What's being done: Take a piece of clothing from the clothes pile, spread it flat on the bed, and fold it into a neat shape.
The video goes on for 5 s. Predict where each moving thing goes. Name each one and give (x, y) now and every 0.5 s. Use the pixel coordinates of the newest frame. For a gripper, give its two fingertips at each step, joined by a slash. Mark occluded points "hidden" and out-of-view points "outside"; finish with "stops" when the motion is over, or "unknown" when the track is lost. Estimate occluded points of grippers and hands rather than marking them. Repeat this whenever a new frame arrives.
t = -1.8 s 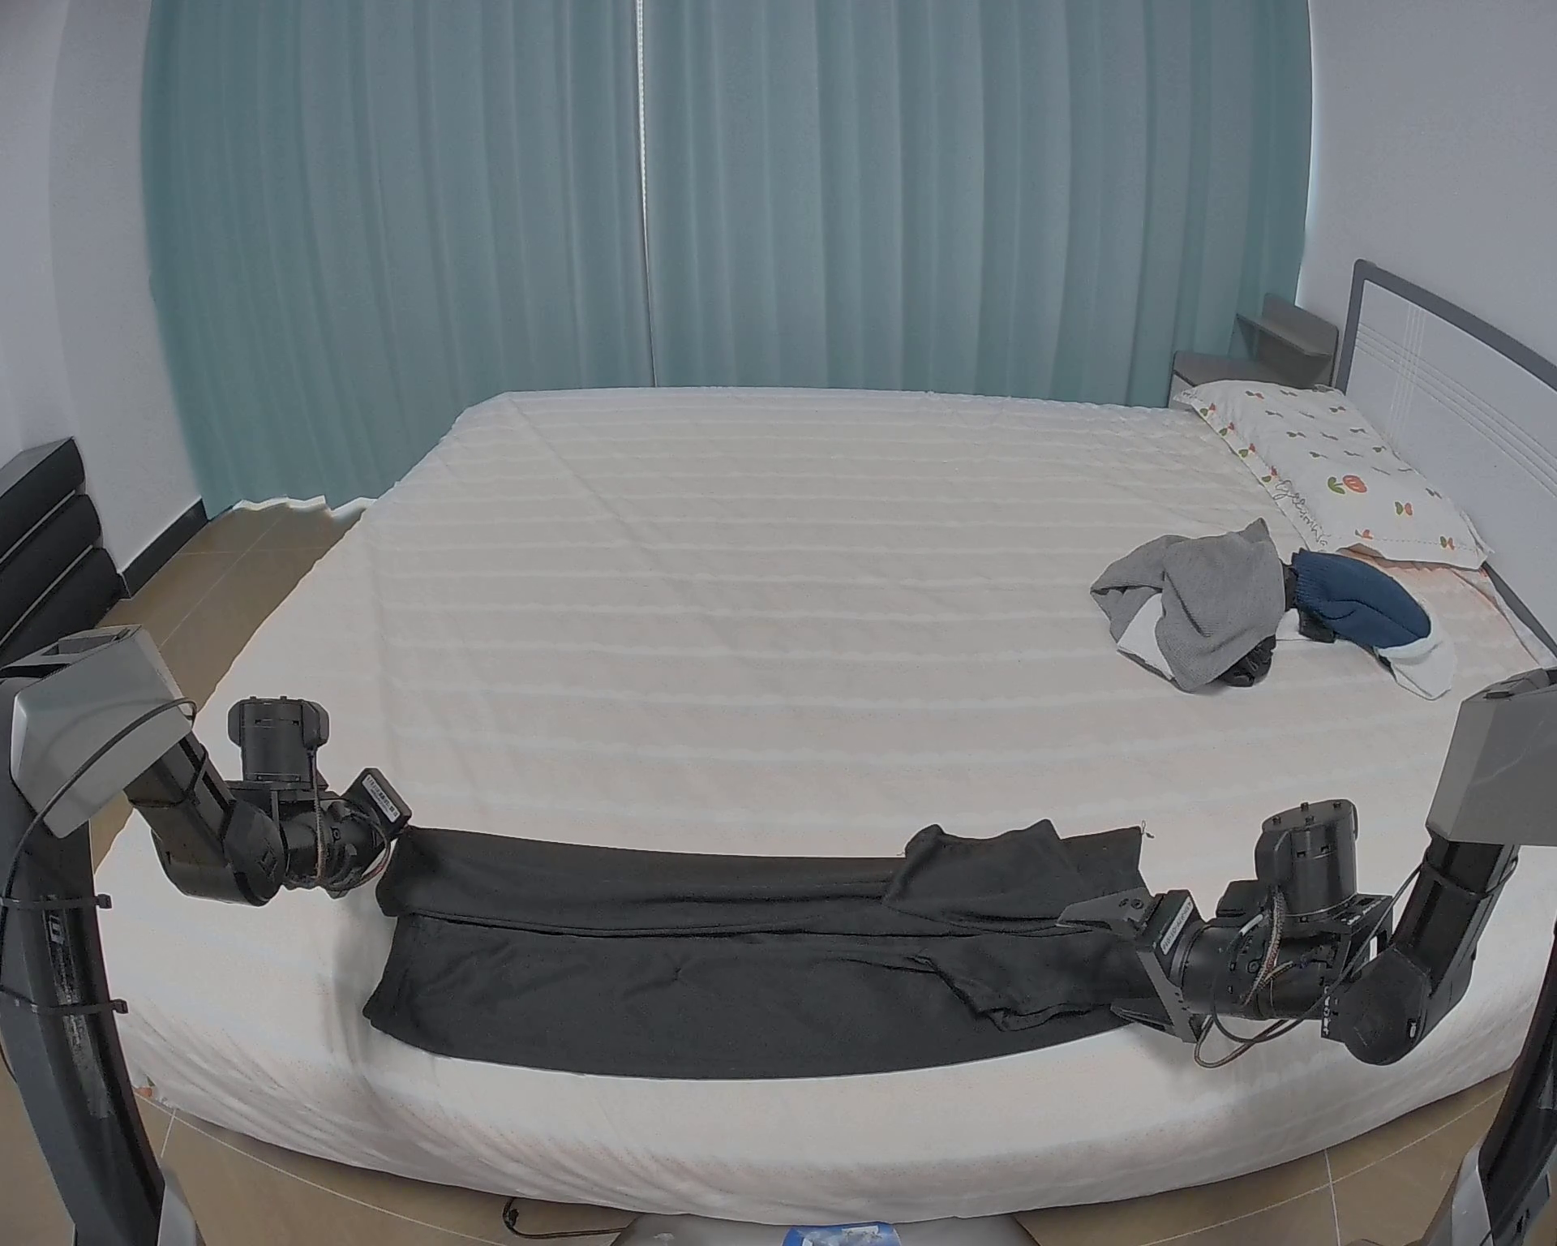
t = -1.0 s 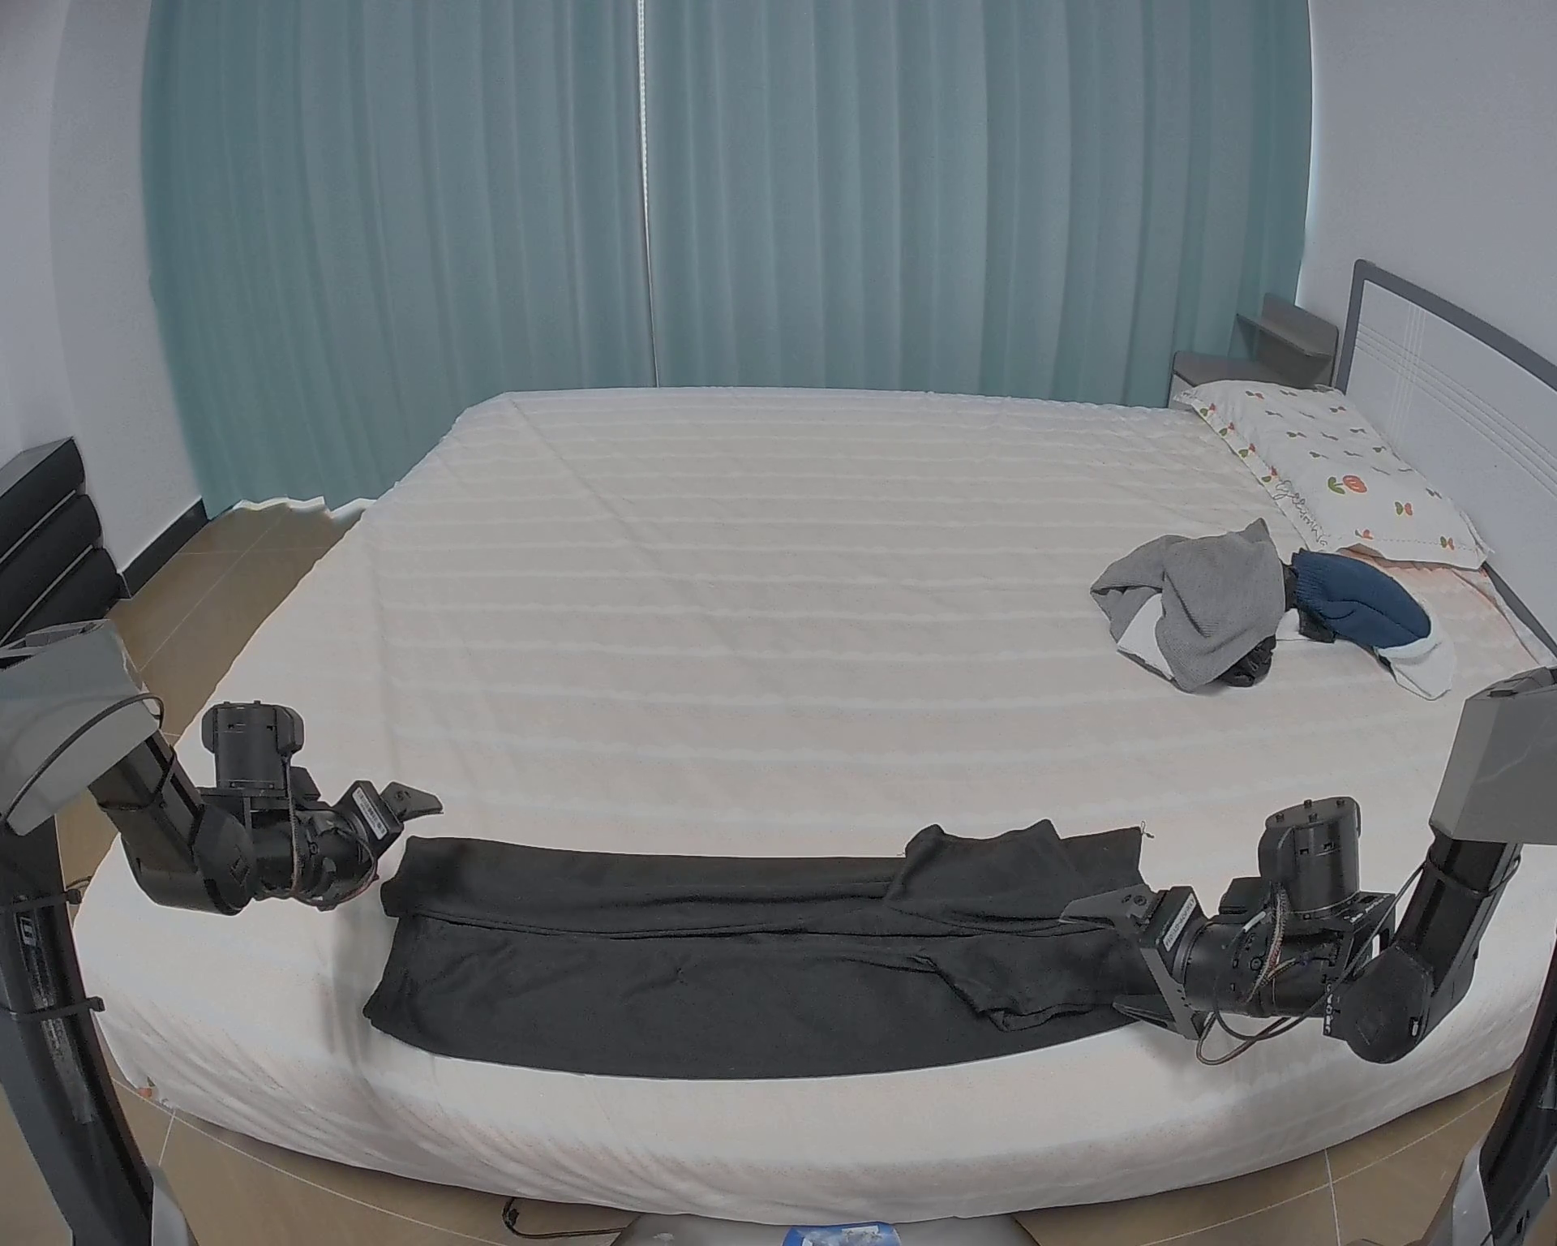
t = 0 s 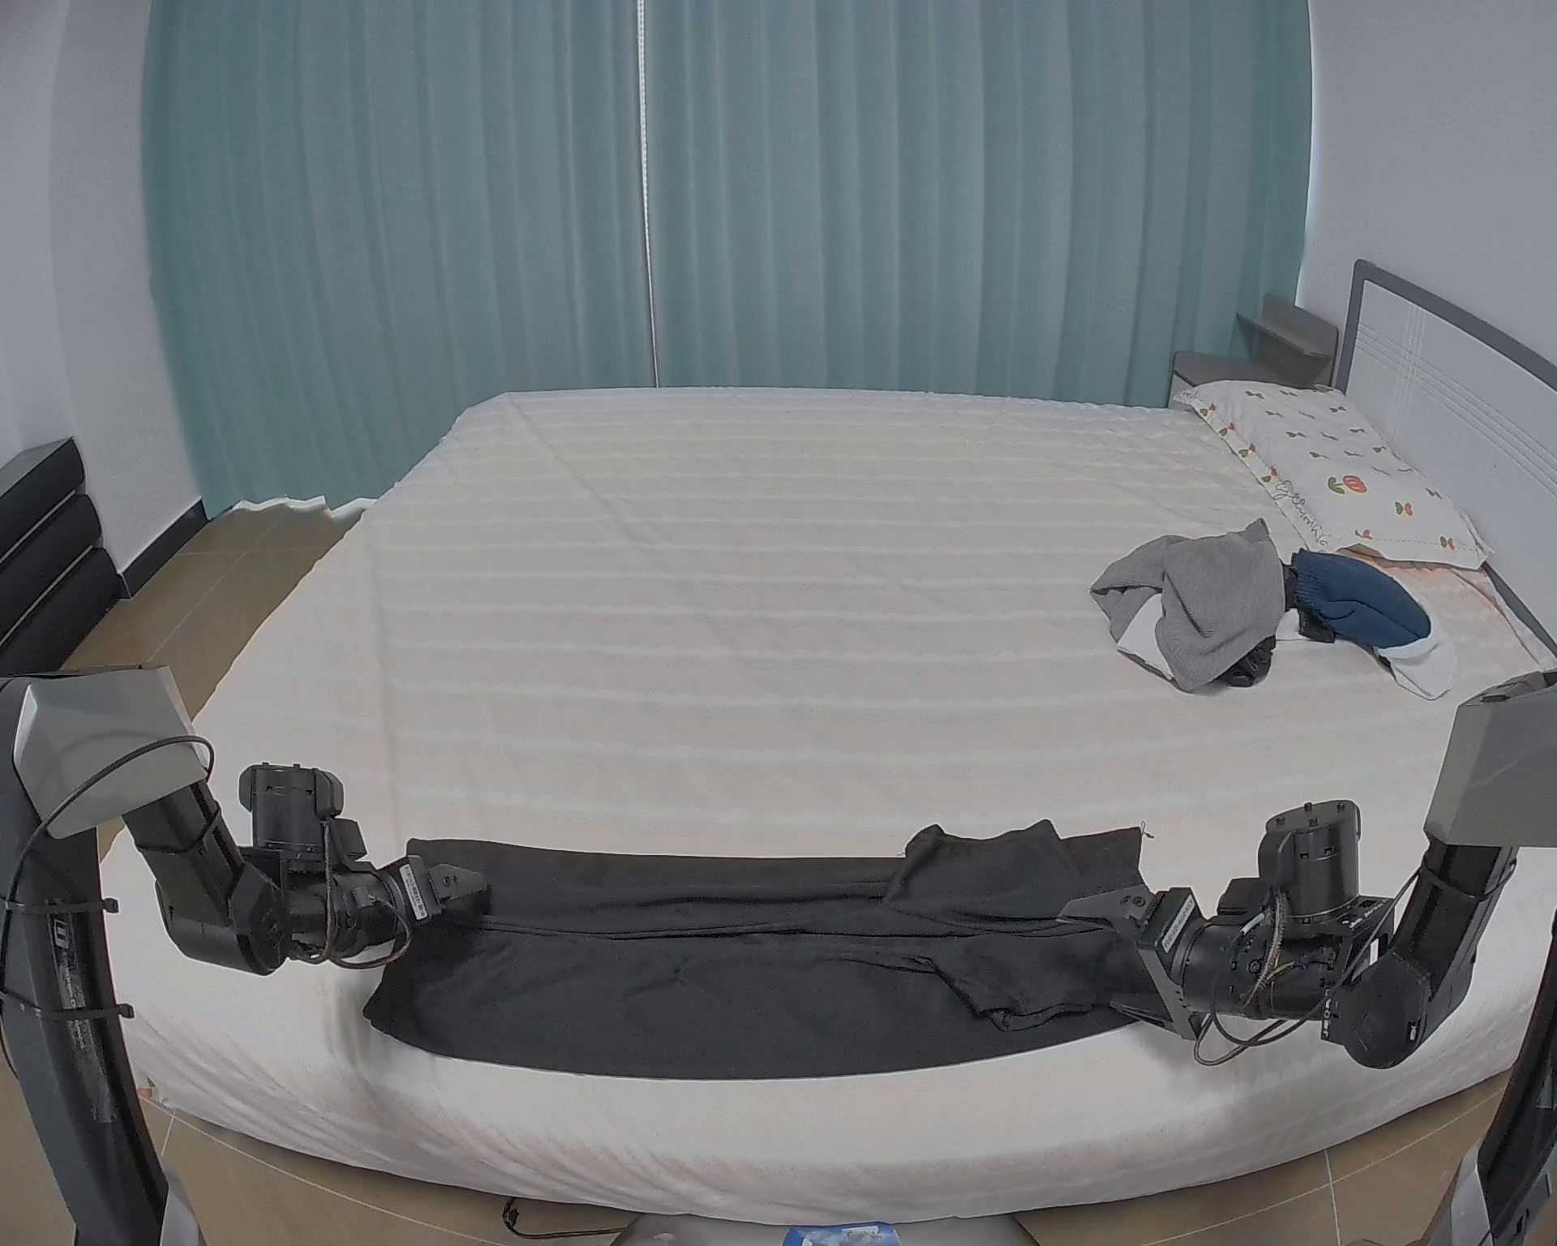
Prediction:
robot's left gripper: (400, 924)/(478, 891) (438, 927)/(449, 923) (422, 898)/(431, 895) (393, 906)/(461, 881) (409, 912)/(473, 890) (426, 896)/(434, 893) (435, 895)/(442, 893) (409, 911)/(503, 888) (428, 906)/(527, 886) (431, 905)/(531, 886) (443, 907)/(481, 901)

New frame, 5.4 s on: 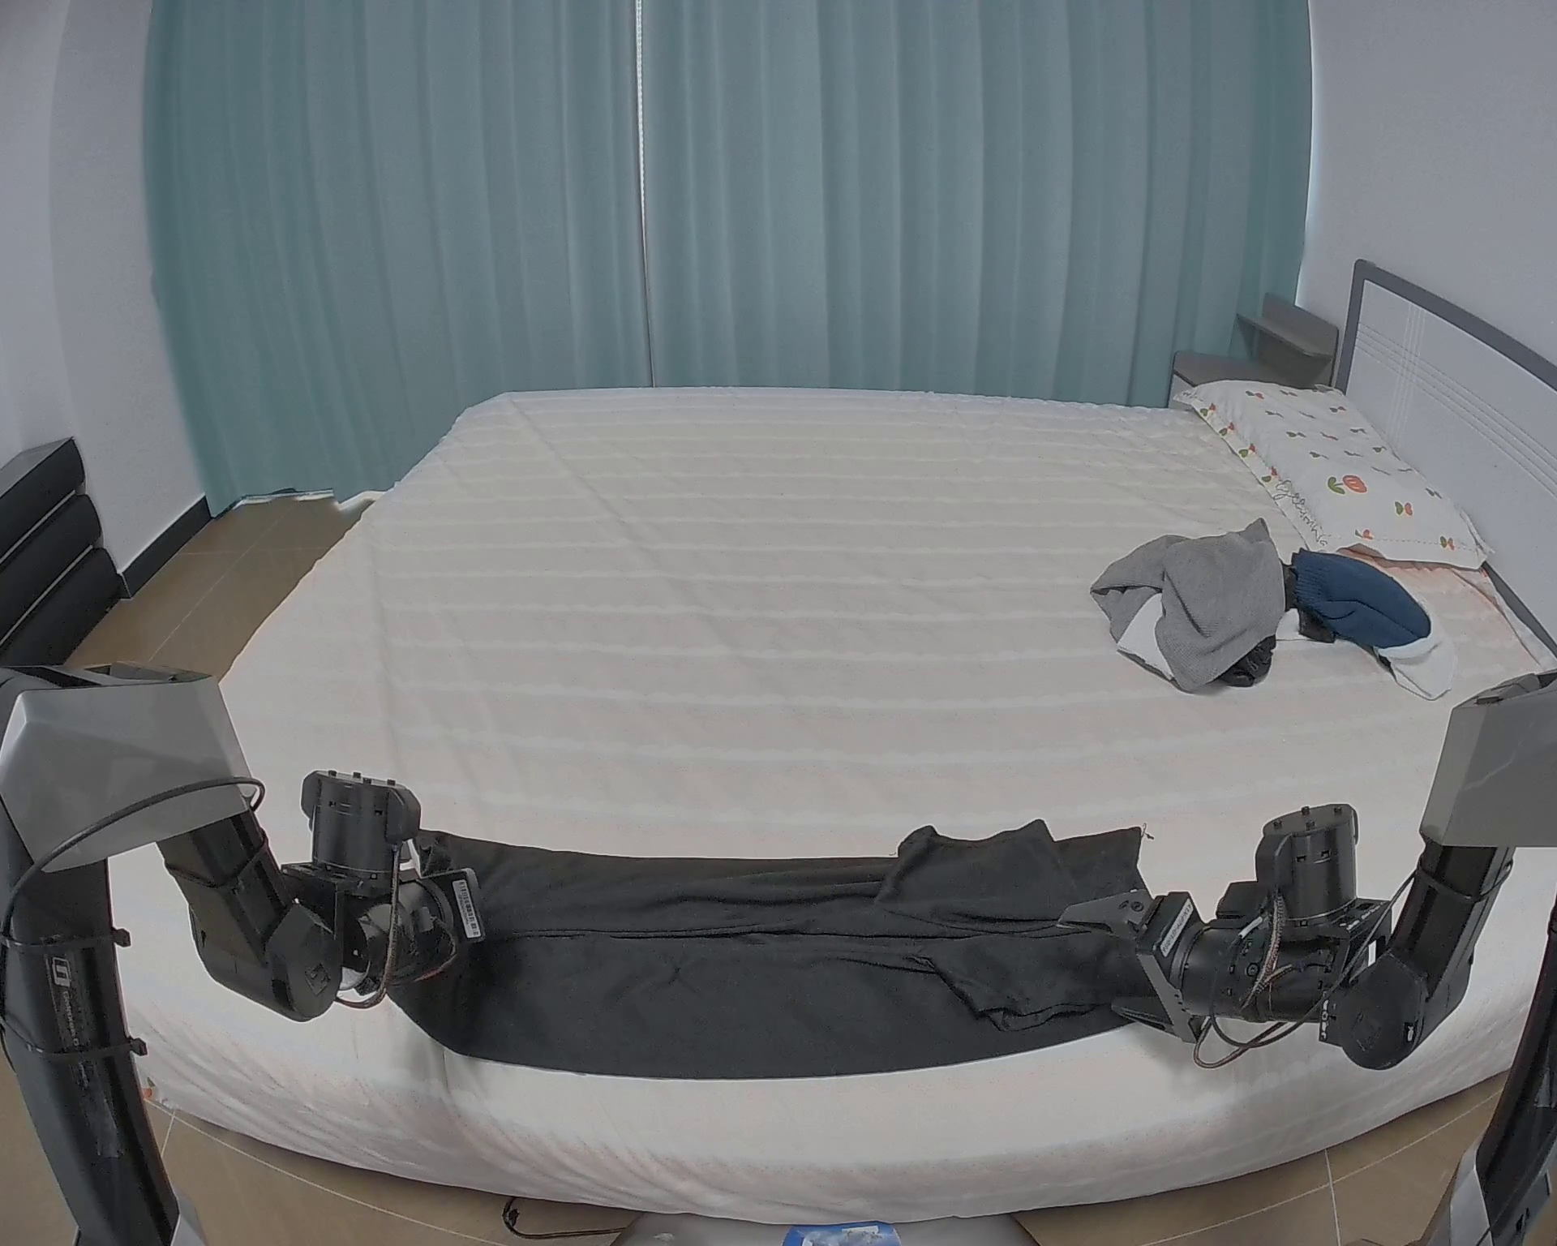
black T-shirt: (771, 954) (774, 947) (776, 920) (761, 919) (739, 916) (684, 912) (623, 908) (618, 915) (614, 923) (606, 919) (656, 923)
robot's left gripper: (451, 899)/(458, 897) (450, 886)/(457, 884) (459, 849)/(465, 847) (473, 838)/(480, 836) (522, 826)/(529, 824) (619, 802)/(628, 799) (705, 809)/(713, 805) (689, 849)/(796, 799) (705, 799)/(812, 723) (581, 869)/(663, 777) (477, 900)/(526, 800)
robot's right gripper: (1069, 908)/(1117, 990) (1073, 902)/(1120, 985) (1091, 874)/(1133, 959) (1131, 842)/(1165, 931) (1142, 833)/(1174, 923) (1137, 840)/(1169, 930) (1131, 846)/(1164, 935) (1126, 854)/(1160, 942) (1125, 859)/(1160, 946) (1092, 876)/(1143, 953) (1008, 911)/(1098, 957)

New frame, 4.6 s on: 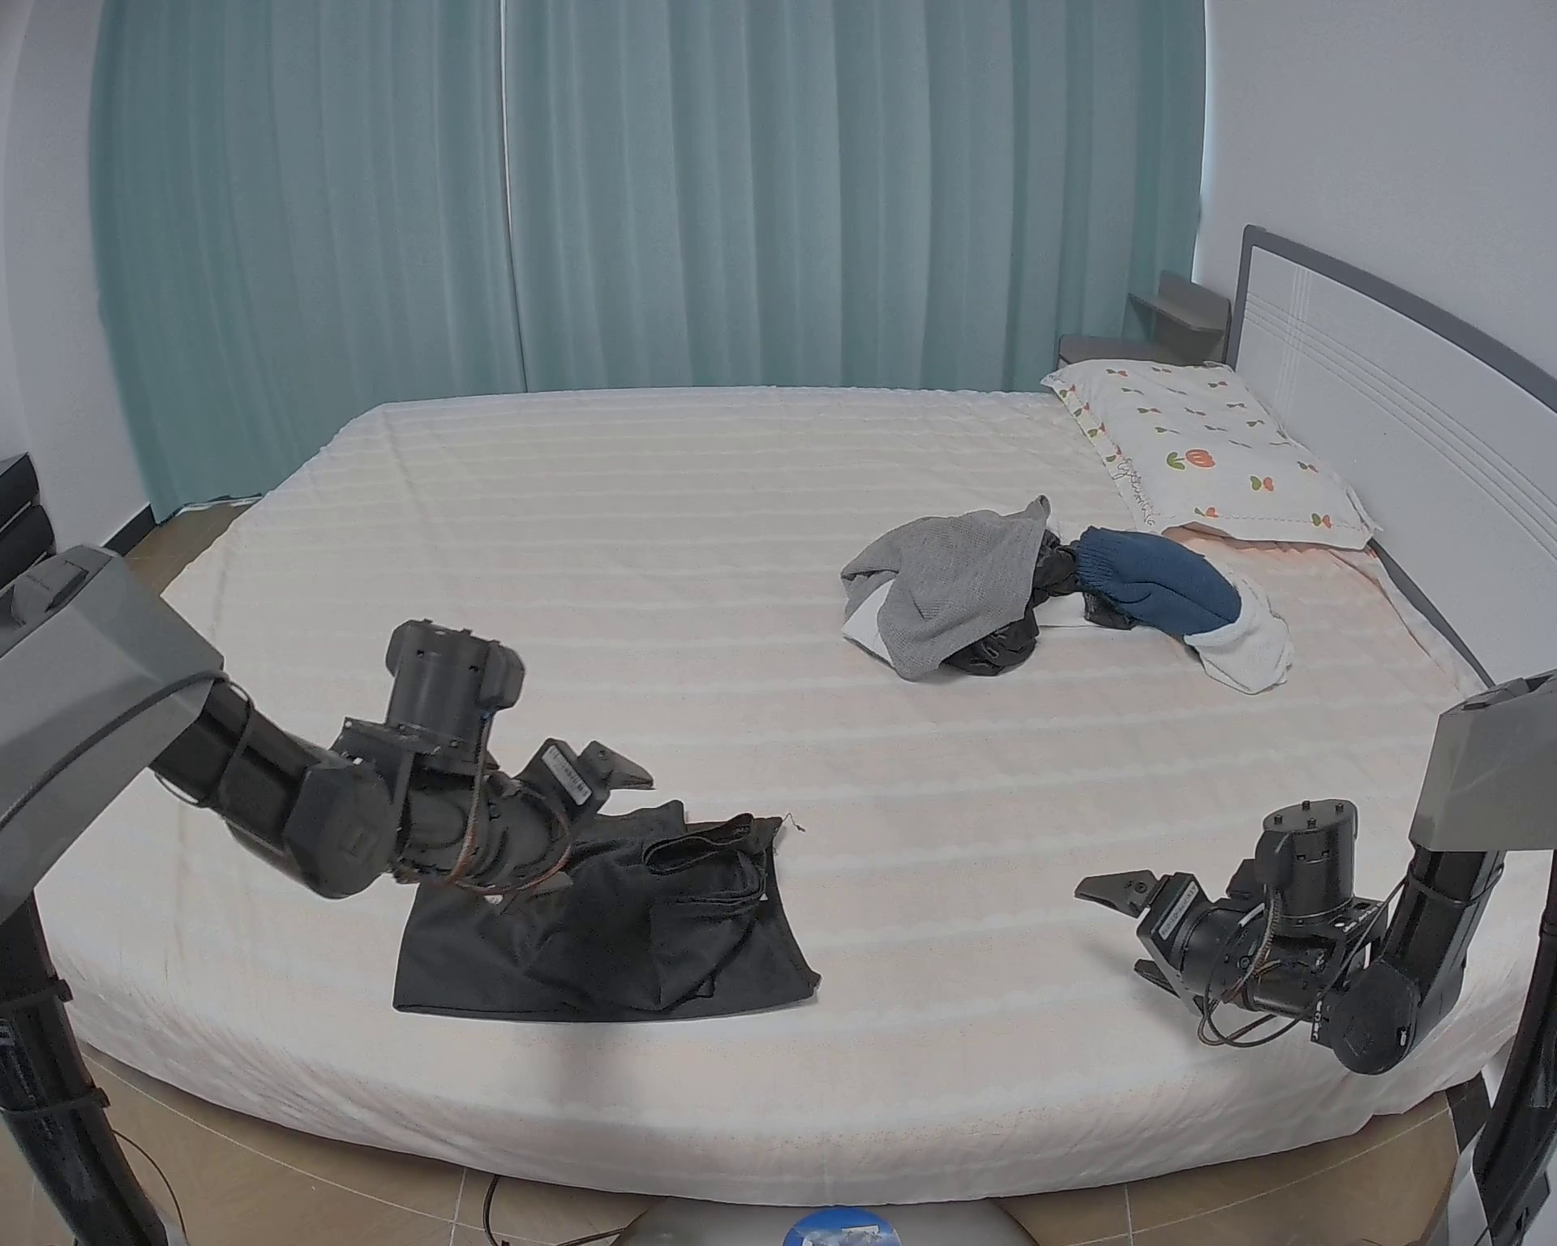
black T-shirt: (603, 917) (669, 925) (737, 929) (805, 933) (873, 937) (873, 937) (873, 937) (878, 964) stops
robot's left gripper: (557, 879)/(632, 785) (473, 907)/(522, 808) (474, 924)/(522, 829) (474, 933)/(526, 842) stops
robot's right gripper: (1082, 879)/(1139, 952) (970, 916)/(1067, 956) (892, 894)/(1009, 907) (917, 927)/(1036, 927) (1019, 933)/(1131, 939) (1085, 939)/(1191, 952) (1091, 858)/(1192, 887) (957, 818)/(1054, 874) (862, 832)/(963, 888) (855, 837)/(953, 891) (957, 775)/(1039, 838)

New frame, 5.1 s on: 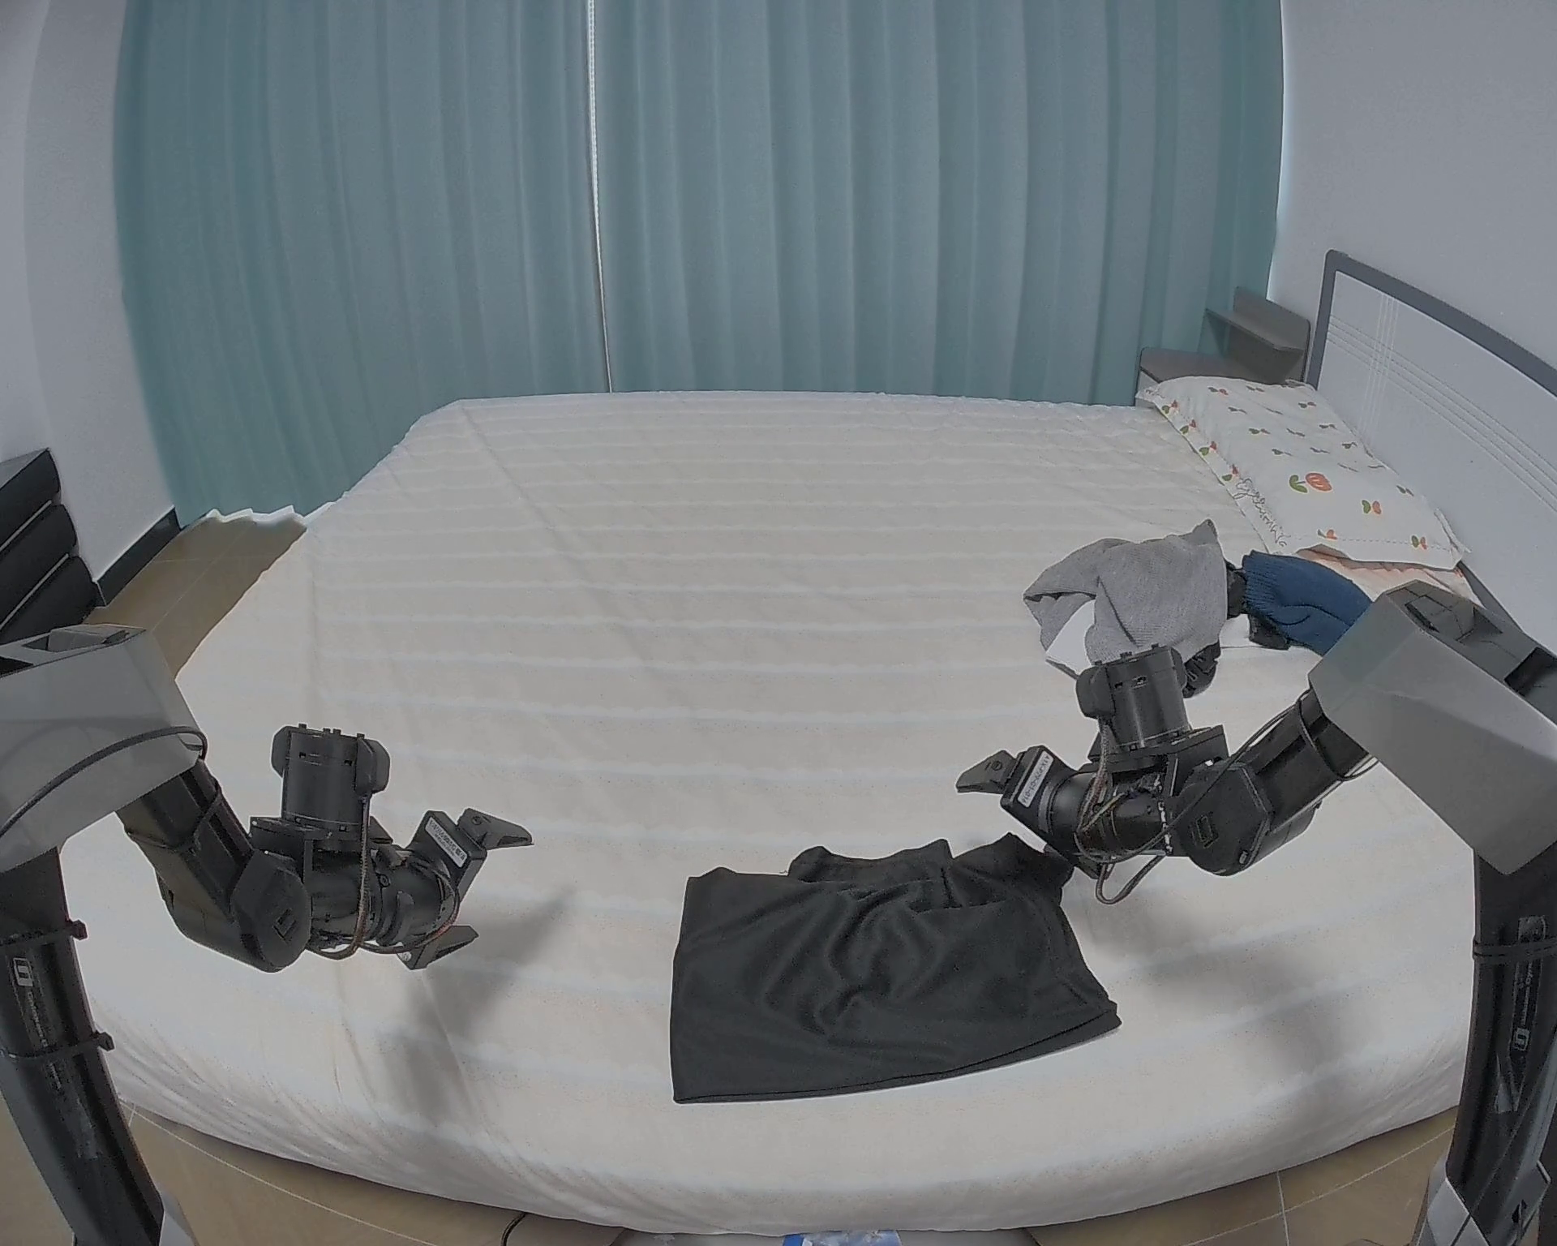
robot's left gripper: (474, 931)/(527, 841) (474, 927)/(526, 837) (489, 910)/(546, 821) (547, 878)/(613, 795) (627, 888)/(708, 818) (689, 868)/(716, 848) (660, 852)/(664, 848) (663, 881)/(741, 814) (723, 872)/(732, 866) (681, 864)/(687, 860) (681, 869)/(687, 864)
robot's right gripper: (972, 771)/(1051, 836) (959, 761)/(1032, 824) (960, 803)/(1015, 842) (1024, 816)/(1027, 819) (1042, 821)/(1046, 824) (1039, 822)/(1043, 825) (1043, 821)/(1047, 824) (1041, 822)/(1045, 825) (1040, 820)/(1044, 823) (1043, 820)/(1047, 823) (1028, 801)/(1040, 814)

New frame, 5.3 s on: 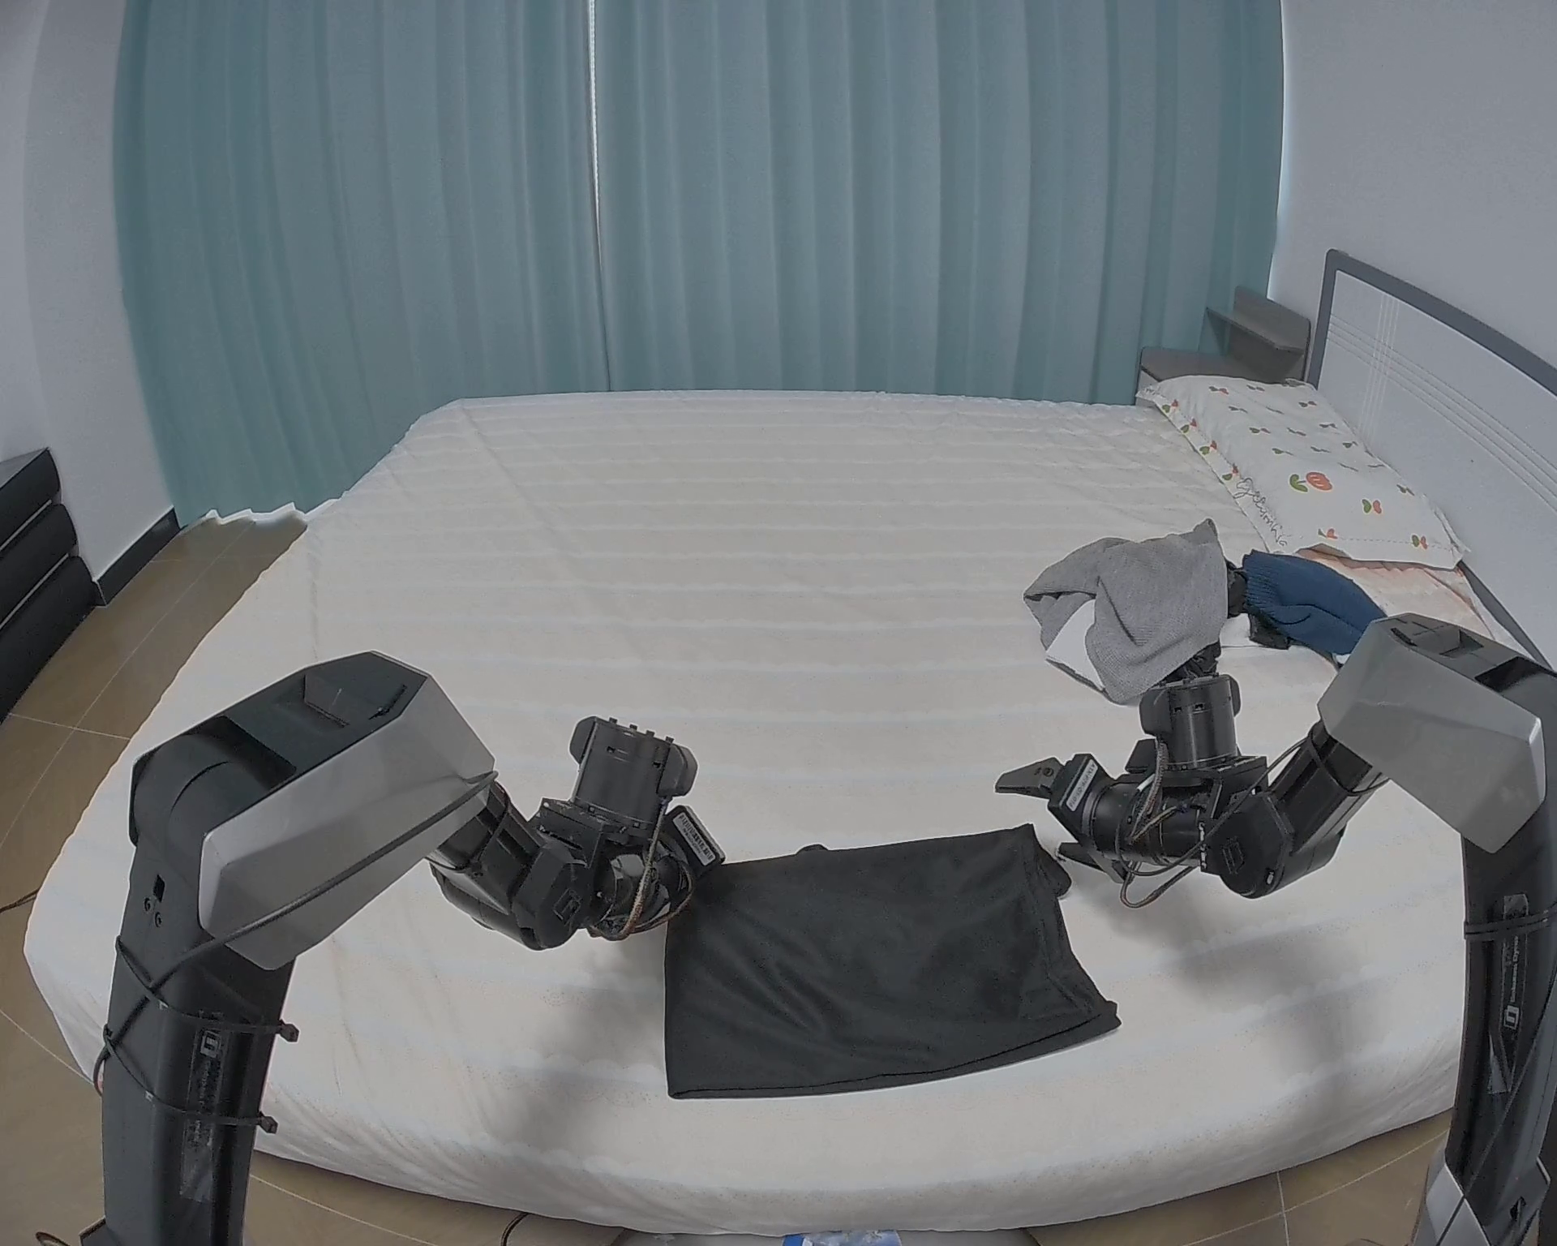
robot's left gripper: (650, 891)/(714, 843) (575, 957)/(658, 886) (547, 986)/(623, 908) stops
robot's right gripper: (1007, 771)/(1068, 836) (1023, 859)/(1089, 916) (1006, 926)/(1079, 958) (1058, 985)/(1062, 986) (1094, 997)/(1099, 998) (1112, 978)/(1116, 979) (1070, 921)/(1139, 949) (1014, 802)/(1078, 846) (1008, 811)/(1022, 820) (1022, 808)/(1026, 811) (1024, 790)/(1028, 793)

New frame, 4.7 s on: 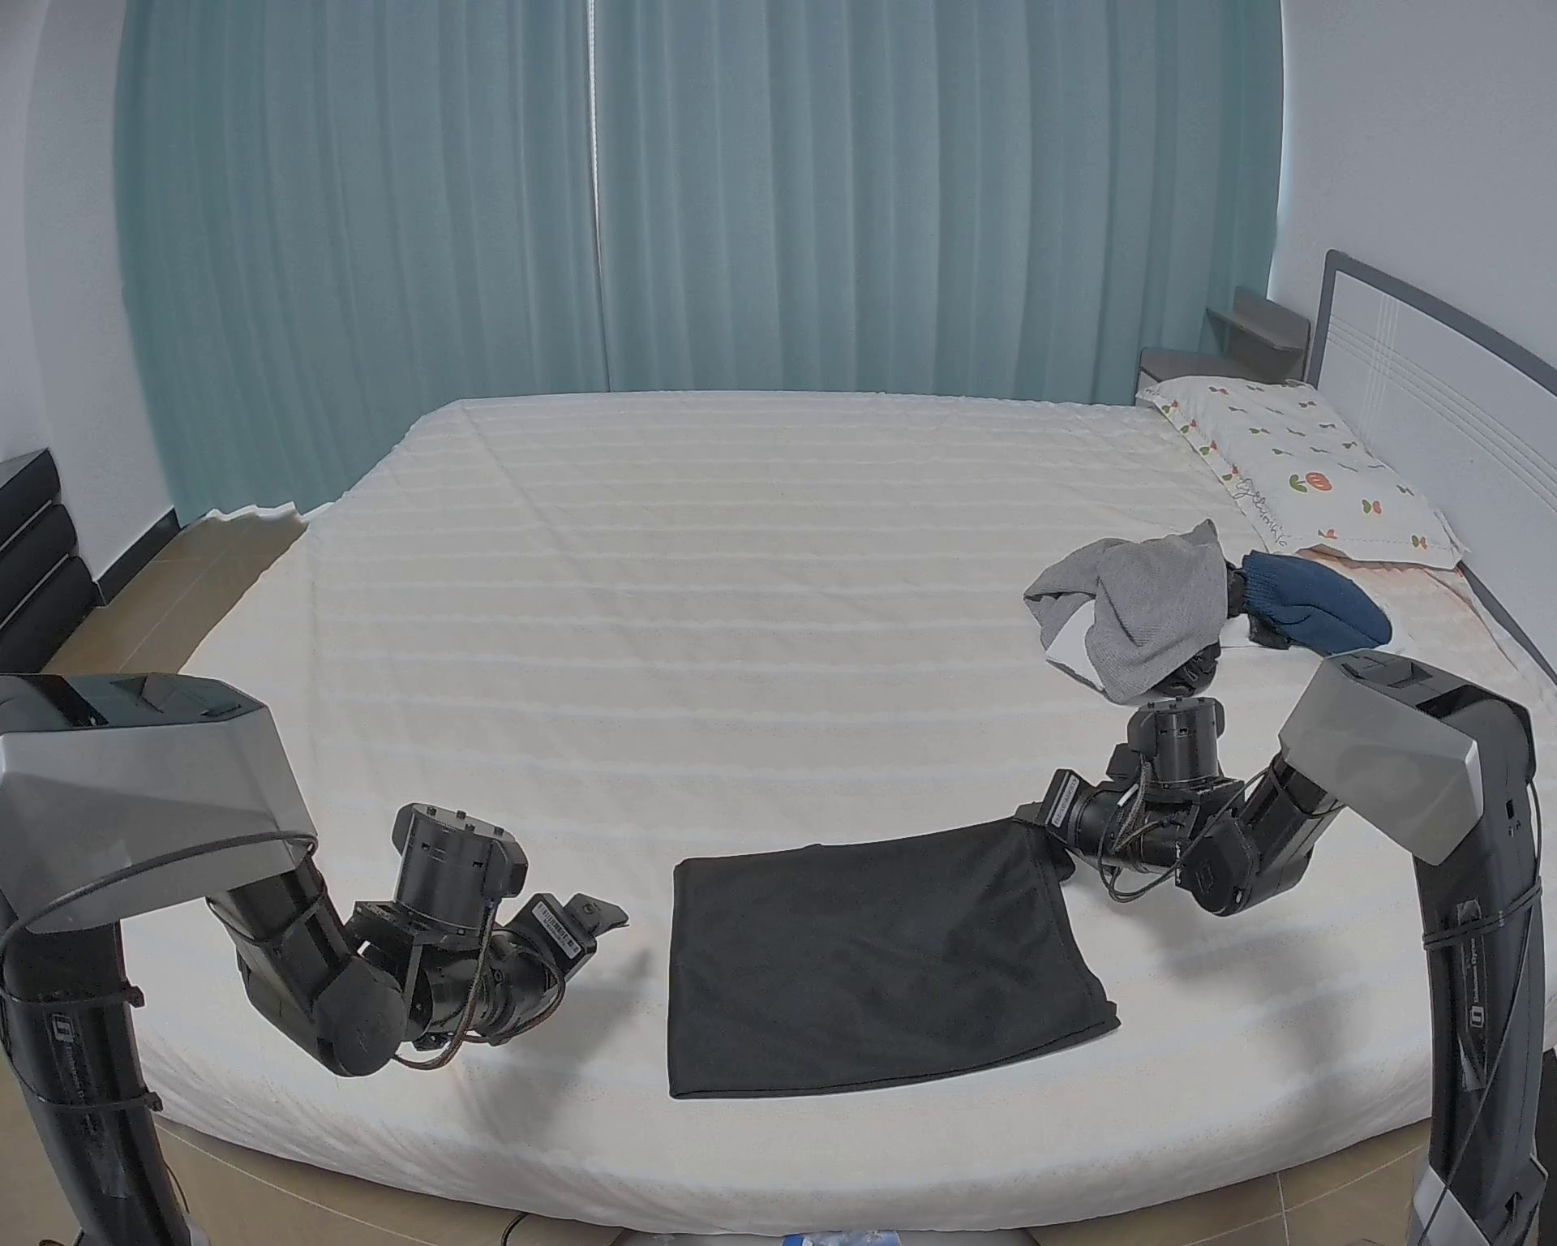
black T-shirt: (881, 959) (881, 956) (881, 958) (881, 956) (880, 940) (878, 922) stops
robot's left gripper: (545, 996)/(620, 920) (545, 996)/(620, 919) (545, 995)/(620, 918) (546, 995)/(620, 916) (552, 991)/(627, 912) (580, 936)/(655, 859) (647, 911)/(732, 858) (681, 904)/(736, 873) (701, 895)/(707, 891) (699, 888)/(705, 884) (689, 886)/(694, 883)
robot's right gripper: (1023, 799)/(1028, 802) (1024, 793)/(1028, 796) (999, 776)/(1063, 823) (1059, 847)/(1117, 905) (1087, 857)/(1128, 929) (1084, 869)/(1126, 940) (1075, 872)/(1118, 941) (1069, 879)/(1113, 948) (1076, 875)/(1119, 944) (1079, 874)/(1121, 944) (1106, 854)/(1144, 926)

